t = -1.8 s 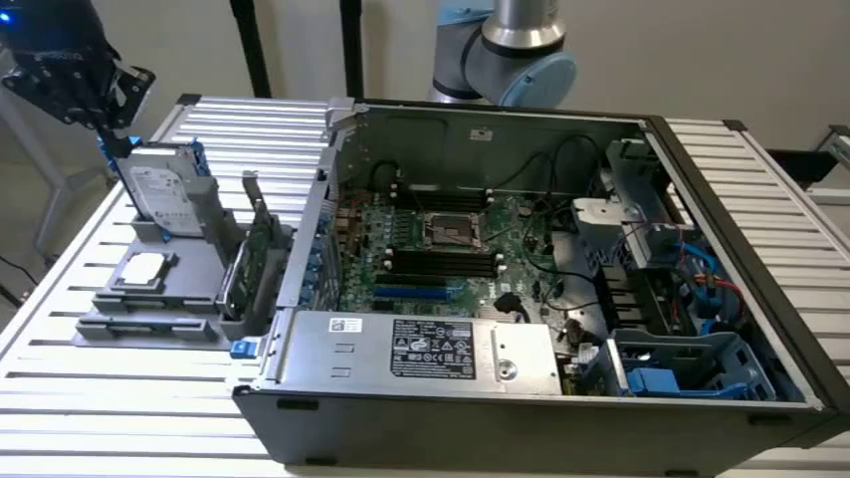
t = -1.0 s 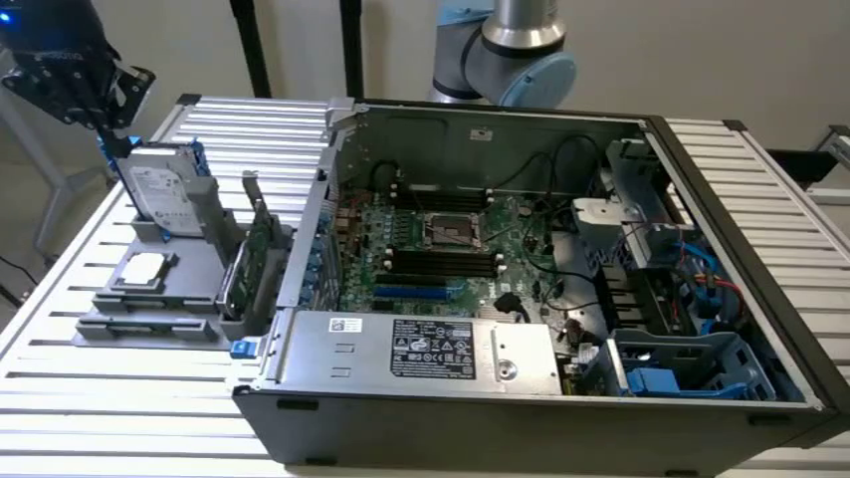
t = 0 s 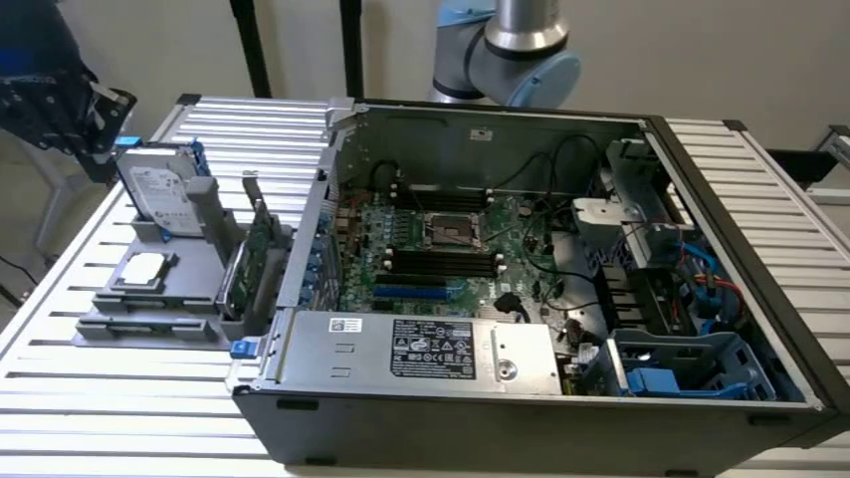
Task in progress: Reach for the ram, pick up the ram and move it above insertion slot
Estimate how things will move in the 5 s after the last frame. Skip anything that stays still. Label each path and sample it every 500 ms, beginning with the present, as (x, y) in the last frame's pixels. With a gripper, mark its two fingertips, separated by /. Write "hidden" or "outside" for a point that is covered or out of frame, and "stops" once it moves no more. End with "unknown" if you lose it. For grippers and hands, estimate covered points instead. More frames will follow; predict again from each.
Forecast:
gripper: (110, 172)/(109, 172) (100, 187)/(99, 187) (89, 204)/(88, 204) (80, 217)/(79, 217) stops

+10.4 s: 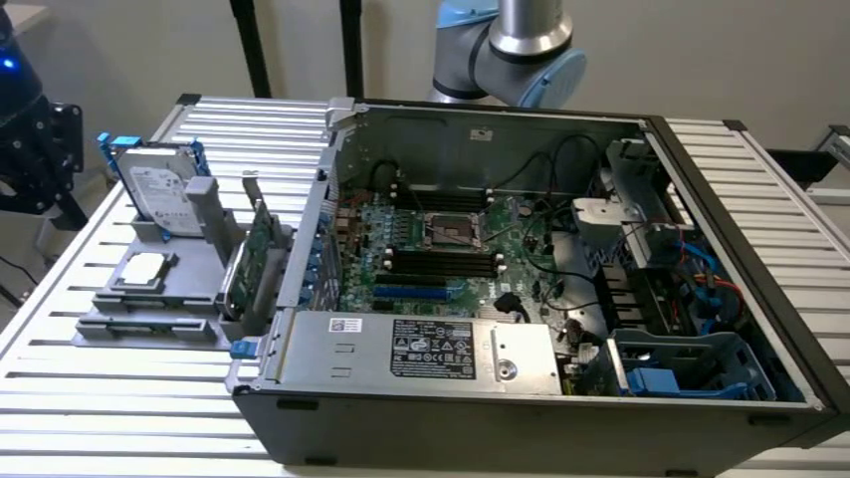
gripper: (76, 227)/(76, 227) (77, 227)/(77, 228) (80, 228)/(79, 228) (82, 223)/(77, 233) (86, 220)/(76, 240) (91, 227)/(80, 249) (95, 239)/(83, 261) (99, 250)/(88, 272) (104, 258)/(93, 281) (110, 265)/(99, 287) (115, 271)/(105, 293)

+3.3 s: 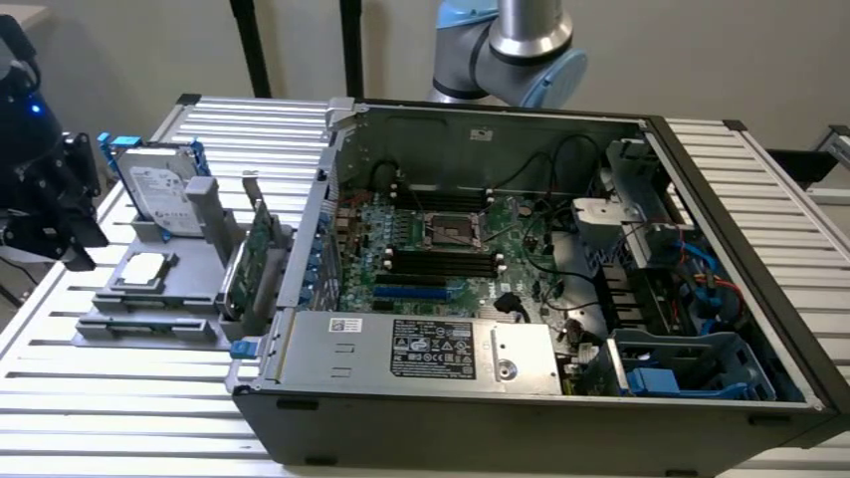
gripper: (97, 245)/(86, 268) (102, 255)/(91, 278) (108, 262)/(97, 285) (113, 268)/(103, 291) (118, 274)/(108, 297) (121, 280)/(112, 303) (125, 285)/(116, 308) (129, 291)/(120, 313) (132, 296)/(123, 318) (135, 301)/(127, 323) (139, 306)/(130, 328)

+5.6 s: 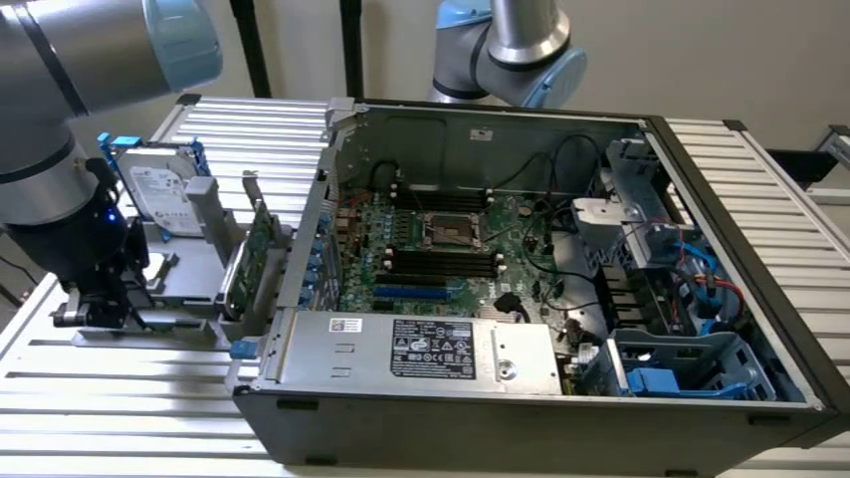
gripper: (144, 311)/(136, 333) (149, 314)/(141, 336) (151, 315)/(144, 336) (152, 317)/(145, 338) (154, 319)/(147, 340) (153, 323)/(149, 337) stops

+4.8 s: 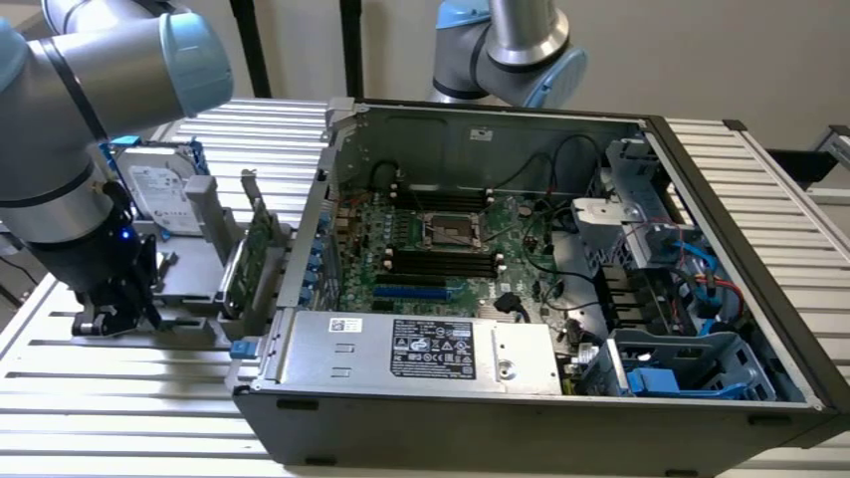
green RAM stick: (145, 327) (141, 322) (137, 317) (133, 312) (129, 307) (122, 299) (125, 286) (134, 273) (146, 259) (162, 243) (178, 227)
gripper: (150, 329)/(149, 331) (150, 329)/(149, 331) (148, 327)/(147, 330) (146, 323)/(145, 326) (141, 315)/(140, 318) (132, 304)/(131, 306) (129, 291)/(127, 294) (140, 278)/(139, 280) (157, 263)/(156, 266) (175, 247)/(174, 250) (194, 230)/(193, 233)

